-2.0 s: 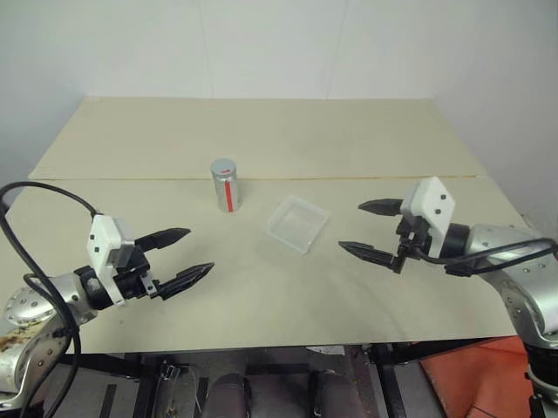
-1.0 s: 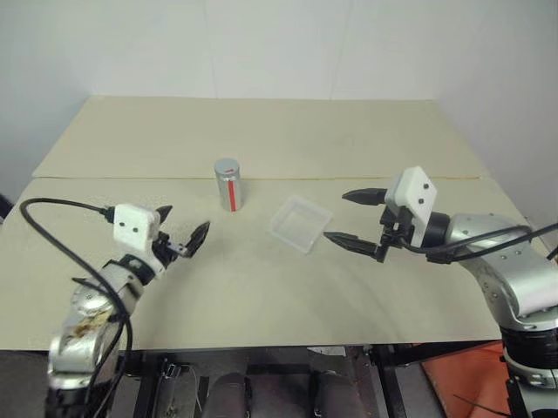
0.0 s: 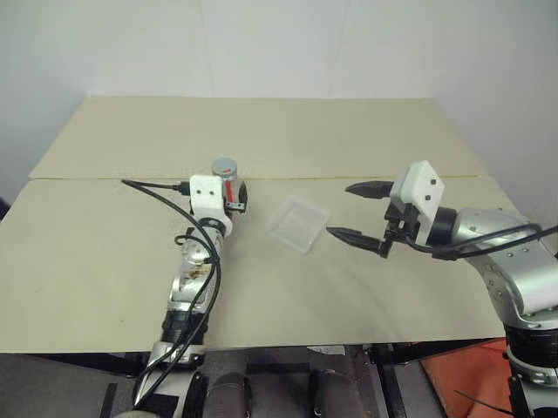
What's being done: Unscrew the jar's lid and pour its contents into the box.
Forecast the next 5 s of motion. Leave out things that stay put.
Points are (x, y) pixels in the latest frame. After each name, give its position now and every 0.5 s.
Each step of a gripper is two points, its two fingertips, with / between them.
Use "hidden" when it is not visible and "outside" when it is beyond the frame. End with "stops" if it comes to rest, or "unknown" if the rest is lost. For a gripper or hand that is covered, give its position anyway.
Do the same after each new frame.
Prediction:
silver jar with red stripe: (227, 187) (227, 187) (225, 188) (221, 191) (216, 194) (224, 207) (250, 212) (250, 209) (249, 209) (252, 216) (254, 223)
grey lid with red arrow: (224, 167) (224, 167) (222, 167) (217, 168) (211, 169) (221, 180) (248, 186) (248, 183) (247, 184) (250, 191) (253, 199)
left gripper: (206, 179)/(243, 180) (206, 177)/(246, 177) (209, 173)/(247, 175) (207, 173)/(239, 178) (206, 172)/(231, 182) (223, 184)/(238, 202) (250, 190)/(262, 212) (248, 186)/(262, 210) (248, 188)/(262, 212) (250, 194)/(263, 220) (253, 200)/(264, 228)
right gripper: (345, 189)/(326, 228) (347, 189)/(328, 227) (347, 188)/(328, 227) (344, 189)/(324, 228) (341, 190)/(321, 229) (311, 172)/(291, 212) (259, 155)/(235, 190) (249, 157)/(225, 190) (242, 165)/(230, 179) (240, 172)/(232, 194) (239, 179)/(234, 210)

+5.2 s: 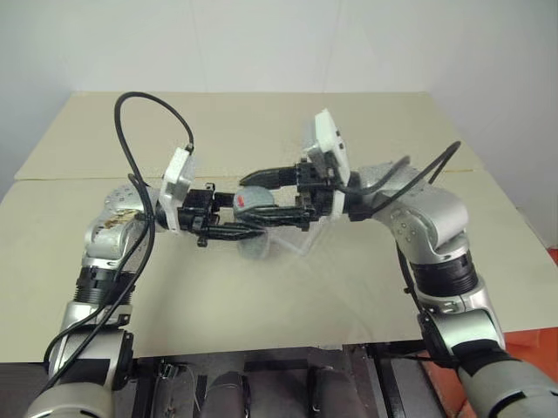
silver jar with red stripe: (255, 226) (248, 241) (246, 229) (249, 220) (249, 219) (246, 218) (239, 216) (243, 215) stops
grey lid with red arrow: (254, 202) (249, 219) (242, 203) (246, 194) (247, 194) (245, 192) (236, 188) (240, 187) stops
left gripper: (255, 203)/(265, 232) (249, 216)/(260, 249) (244, 205)/(257, 231) (245, 198)/(258, 222) (247, 198)/(259, 222) (245, 196)/(257, 220) (237, 193)/(252, 216) (240, 192)/(255, 216) stops
right gripper: (239, 182)/(235, 216) (231, 202)/(244, 241) (242, 169)/(237, 216) (235, 167)/(215, 207) (243, 167)/(221, 205) (251, 169)/(231, 207) (262, 167)/(242, 205) (255, 166)/(237, 207) (243, 164)/(223, 203) stops

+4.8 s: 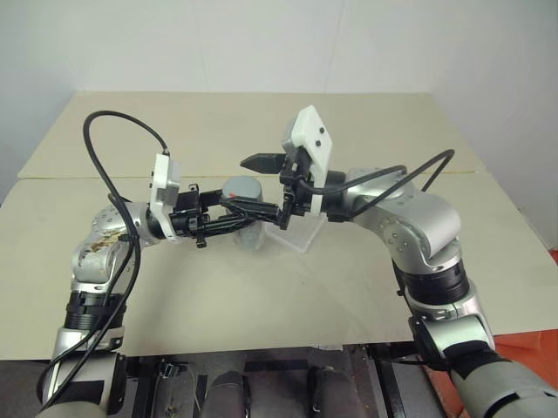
right gripper: (240, 163)/(219, 201) (243, 164)/(221, 202) (251, 165)/(231, 203) (258, 165)/(239, 202) (274, 158)/(253, 192) (272, 156)/(251, 192) (239, 162)/(217, 199) (247, 165)/(225, 201) (269, 164)/(248, 198) (285, 164)/(263, 195) (258, 167)/(237, 203)

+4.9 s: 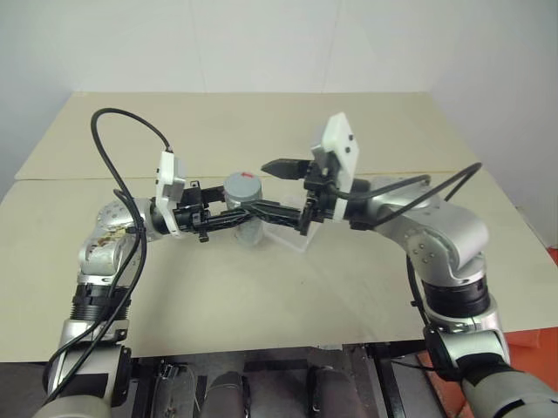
right gripper: (261, 168)/(241, 204) (248, 164)/(225, 199) (251, 169)/(228, 203) (273, 162)/(250, 194) (278, 162)/(256, 194) (265, 171)/(245, 208) (245, 167)/(225, 204) (246, 164)/(224, 199) (243, 166)/(222, 203) (245, 170)/(225, 206) (250, 174)/(230, 211)

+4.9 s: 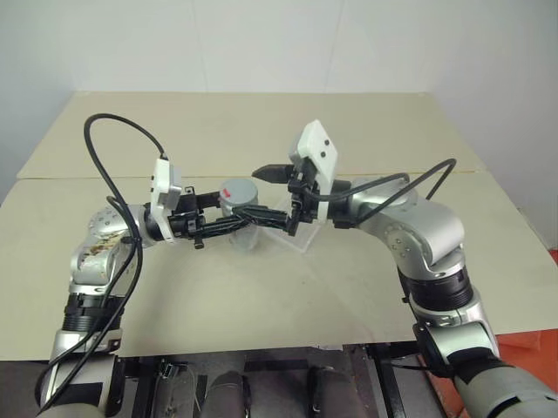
silver jar with red stripe: (242, 216) (240, 215) (239, 215) (238, 218) (238, 219) (238, 220) (238, 220) (236, 220) (235, 220) (233, 216) (229, 193)
grey lid with red arrow: (239, 192) (237, 190) (236, 189) (237, 188) (239, 187) (243, 187) (248, 189) (272, 188) (327, 189) (351, 213) (349, 226)
left gripper: (241, 194)/(254, 219) (239, 194)/(252, 219) (238, 194)/(251, 219) (238, 197)/(251, 221) (238, 198)/(251, 221) (238, 198)/(251, 221) (238, 199)/(251, 222) (236, 200)/(251, 222) (235, 200)/(249, 222) (234, 196)/(249, 219) (236, 177)/(248, 199)
right gripper: (251, 174)/(231, 210) (247, 175)/(228, 214) (242, 172)/(222, 209) (233, 175)/(220, 199) (230, 179)/(221, 194) (232, 178)/(225, 191) (241, 174)/(237, 181) (267, 170)/(264, 175) (325, 173)/(326, 185) (371, 184)/(359, 203) (368, 182)/(345, 205)

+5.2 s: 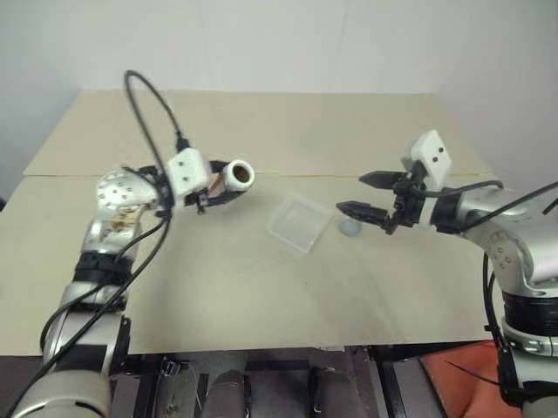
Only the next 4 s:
silver jar with red stripe: (226, 179) (291, 118) (306, 162) (288, 154) (247, 155) (233, 197) (230, 201) stops
left gripper: (237, 165)/(248, 186) (304, 115)/(313, 118) (317, 164)/(325, 169) (296, 153)/(308, 160) (243, 141)/(263, 156) (223, 181)/(247, 186) (212, 196)/(243, 213) (192, 225)/(212, 261) (186, 219)/(201, 262)
right gripper: (358, 179)/(336, 205) (354, 188)/(337, 218) (362, 181)/(344, 209) (358, 180)/(341, 207) (350, 179)/(333, 207) (343, 179)/(327, 207) (337, 182)/(322, 212) (339, 196)/(326, 228) (339, 204)/(326, 239)

